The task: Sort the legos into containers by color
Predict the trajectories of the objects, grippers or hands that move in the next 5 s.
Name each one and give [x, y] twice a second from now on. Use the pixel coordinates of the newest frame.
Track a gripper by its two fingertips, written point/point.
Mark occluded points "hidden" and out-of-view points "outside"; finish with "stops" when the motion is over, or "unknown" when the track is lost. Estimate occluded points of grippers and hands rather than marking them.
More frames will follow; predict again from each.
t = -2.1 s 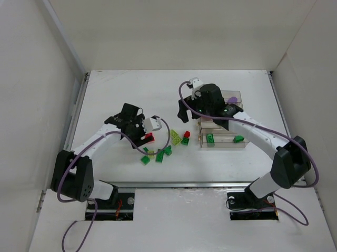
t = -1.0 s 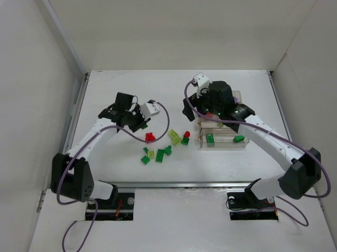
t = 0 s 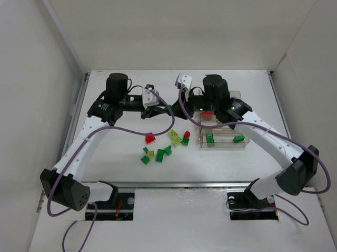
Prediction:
small green lego brick: [169, 109] [185, 108] [212, 115] hidden [223, 142] hidden hidden hidden hidden hidden hidden
robot's left gripper: [168, 106]/[168, 111] [158, 97]/[164, 118] [149, 127]/[149, 143] [147, 136]/[146, 153] [121, 119]/[136, 130] [100, 118]/[121, 121] [90, 118]/[113, 120] stops
robot's right gripper: [168, 113]/[169, 109] [182, 108]/[186, 105] [208, 134]/[212, 133] [200, 139]/[216, 133] [185, 128]/[199, 121] [168, 146]/[180, 139] [165, 154]/[175, 148] [174, 144]/[188, 141] [181, 143]/[193, 143] [179, 142]/[190, 142] [181, 141]/[187, 141]

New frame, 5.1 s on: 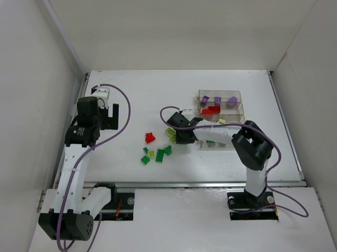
chunky green lego brick: [168, 151] [168, 151] [168, 151] hidden hidden hidden hidden hidden hidden hidden [223, 138]
robot's right gripper: [181, 141]/[187, 141] [204, 120]/[210, 121] [212, 129]/[228, 131] [174, 141]/[190, 135] [167, 158]/[176, 151] [167, 156]/[171, 153] [164, 154]/[169, 150] [168, 148]/[172, 145] [199, 126]/[203, 126] [220, 127]/[234, 130] [182, 137]/[195, 132]

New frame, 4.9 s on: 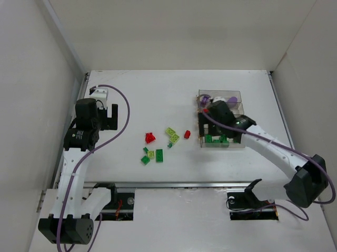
tiny green lego piece: [170, 145] [170, 145] hidden hidden hidden [220, 134] stops
rounded red lego piece: [150, 139] [150, 139] [150, 139] [150, 139] [150, 139] [150, 139] [149, 139] [146, 140] [145, 141] [143, 141] [139, 142]
robot's left gripper: [90, 117]/[113, 119] [91, 117]/[114, 119] [91, 117]/[114, 119] [93, 116]/[116, 120] [125, 122]/[140, 134] [137, 126]/[149, 139] [142, 131]/[152, 143] [147, 135]/[152, 140] [145, 133]/[154, 142] [143, 137]/[148, 142] [140, 139]/[145, 143]
robot's right gripper: [200, 131]/[218, 129] [171, 153]/[178, 149] [163, 146]/[167, 144] [169, 140]/[172, 138] [223, 135]/[226, 135] [216, 135]/[233, 137] [213, 124]/[231, 126] stops

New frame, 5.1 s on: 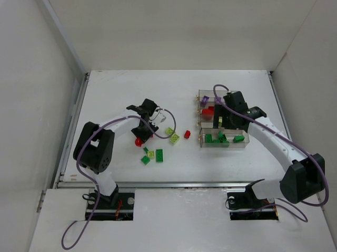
rounded red lego piece: [138, 142] [150, 108] hidden hidden [216, 110] stops
narrow red lego piece: hidden [146, 137] [146, 137] [146, 137] [146, 137] hidden hidden hidden hidden hidden [224, 117]
robot's left gripper: [139, 137]/[144, 141] [161, 91]/[166, 96] [208, 96]/[212, 101] [210, 94]/[219, 108] [184, 88]/[194, 102] [135, 134]/[142, 144] [141, 131]/[146, 138] [146, 132]/[148, 134] [182, 86]/[184, 89] [206, 106]/[207, 109] [201, 89]/[211, 103]
robot's right gripper: [216, 125]/[234, 126] [220, 108]/[239, 112] [241, 91]/[258, 101] [243, 93]/[261, 102] [240, 94]/[258, 101] [223, 99]/[241, 103] [222, 100]/[240, 104] [223, 99]/[241, 103] [232, 95]/[250, 102] [241, 93]/[260, 101] [238, 94]/[257, 100]

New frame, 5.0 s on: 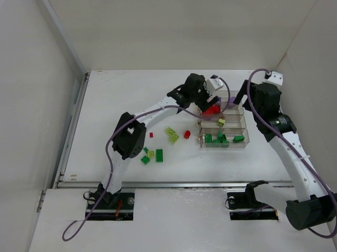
robot's left gripper: [202, 91]/[211, 105] [159, 109]/[165, 117] [145, 134]/[153, 143] [152, 131]/[157, 138] [150, 130]/[157, 138] [150, 133]/[154, 136] [152, 130]/[155, 133] [191, 94]/[194, 97] [204, 99]/[207, 104] [193, 95]/[203, 107] [113, 94]/[130, 98]
robot's right gripper: [239, 94]/[258, 100] [229, 98]/[248, 102] [221, 101]/[239, 105] [221, 102]/[239, 105] [223, 102]/[242, 105] [223, 102]/[242, 104] [226, 102]/[246, 104] [235, 99]/[255, 103] [240, 97]/[261, 102] [235, 97]/[256, 101] [181, 115]/[199, 112]

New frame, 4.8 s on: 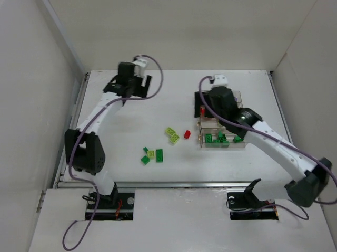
small red lego brick: [187, 134] [187, 134] [187, 134] [184, 132] [182, 125] [196, 106] [209, 105] hidden [207, 107] stops
lime lego brick: [174, 139] [174, 139] [175, 138] [176, 137] [177, 136] [177, 136] [177, 136] [178, 136] [179, 139] [193, 129] [210, 117]
robot's left gripper: [132, 86]/[147, 92] [114, 106]/[132, 109] stops
robot's right gripper: [196, 106]/[215, 104] [181, 130]/[192, 129] [180, 137]/[193, 136] [182, 134]/[186, 134] [177, 125]/[182, 124] [207, 96]/[211, 97] [200, 101]/[216, 103] [173, 124]/[185, 114] [174, 139]/[177, 135] [176, 134]/[178, 132] [209, 108]/[213, 108]

